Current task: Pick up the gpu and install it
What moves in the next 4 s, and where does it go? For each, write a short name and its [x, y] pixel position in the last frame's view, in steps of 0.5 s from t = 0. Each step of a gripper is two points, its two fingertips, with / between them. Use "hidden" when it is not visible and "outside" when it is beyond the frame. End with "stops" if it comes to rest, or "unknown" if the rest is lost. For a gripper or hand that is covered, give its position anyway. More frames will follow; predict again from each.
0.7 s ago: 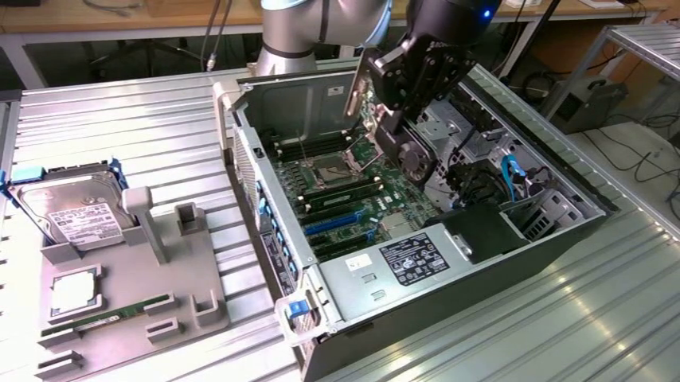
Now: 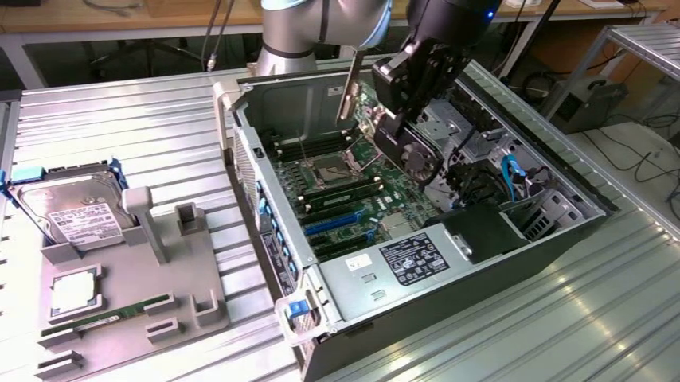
graphics card with black fan: [391, 134] [390, 135] [390, 137] [389, 138] [388, 140] [388, 142] [387, 145] [387, 148] [387, 151]
gripper: [402, 129]/[393, 133] [401, 130]/[394, 135] [401, 131]/[394, 136] [400, 132]/[395, 138] [400, 133]/[396, 141] [399, 135]/[397, 143] [399, 137]/[397, 145] [398, 139]/[398, 148] [397, 142]/[398, 151]

